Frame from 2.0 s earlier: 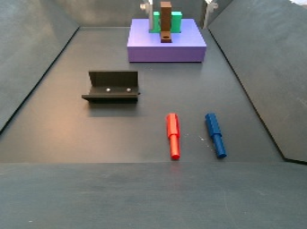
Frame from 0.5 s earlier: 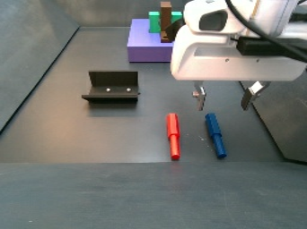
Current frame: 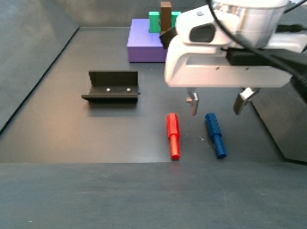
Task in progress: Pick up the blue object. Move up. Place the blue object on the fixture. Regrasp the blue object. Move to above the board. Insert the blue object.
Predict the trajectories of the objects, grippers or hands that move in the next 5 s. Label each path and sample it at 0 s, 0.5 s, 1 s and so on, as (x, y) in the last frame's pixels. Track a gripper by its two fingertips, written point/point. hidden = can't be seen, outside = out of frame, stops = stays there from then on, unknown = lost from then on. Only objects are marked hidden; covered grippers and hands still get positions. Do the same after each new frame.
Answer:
blue peg: (215, 134) (215, 134) (215, 134) (218, 135) (226, 136) (223, 130) (224, 124) (226, 117) (223, 107) (199, 82) (180, 55)
gripper: (192, 111)/(233, 112) (195, 119)/(234, 120) (196, 123)/(234, 123) (204, 126)/(228, 125) (211, 125)/(228, 125) (207, 121)/(224, 121) (208, 122)/(225, 121) (213, 105)/(231, 105) (206, 99)/(224, 99) (187, 73)/(206, 74) (169, 45)/(188, 46)

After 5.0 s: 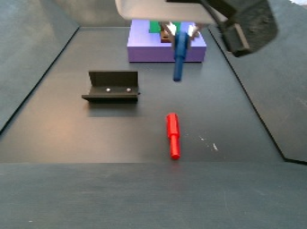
blue peg: (180, 55) (164, 44) (164, 46) (148, 43) (132, 41) (122, 49) (114, 65) (109, 74) stops
gripper: (169, 45)/(188, 46) (156, 34)/(174, 36) (155, 34)/(173, 37) (140, 26)/(157, 30) (124, 26)/(141, 29) (115, 33)/(131, 35) (106, 55)/(122, 58) (100, 62)/(115, 64) (102, 65)/(117, 66) (93, 64)/(126, 67) (89, 62)/(123, 64)

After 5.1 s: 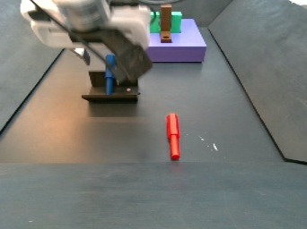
blue peg: (110, 74) (110, 74) (110, 74) (110, 74) (110, 74) (110, 74) (110, 74) (114, 72) (118, 72) (118, 73) hidden
gripper: (88, 61)/(122, 63) (80, 59)/(117, 57) (77, 58)/(115, 55) (84, 50)/(121, 49) (90, 50)/(126, 51) (93, 59)/(127, 60) (94, 65)/(128, 66) (106, 63)/(121, 64) (110, 64)/(125, 64) (110, 65)/(126, 65) (102, 29)/(119, 29)

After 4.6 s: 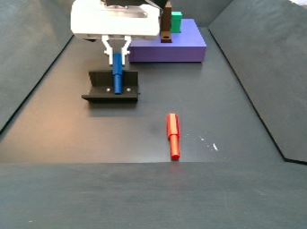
blue peg: (118, 73) hidden hidden hidden hidden hidden hidden hidden hidden hidden (163, 0)
gripper: (109, 64)/(124, 65) (99, 14)/(118, 15) outside outside outside outside outside outside outside outside outside

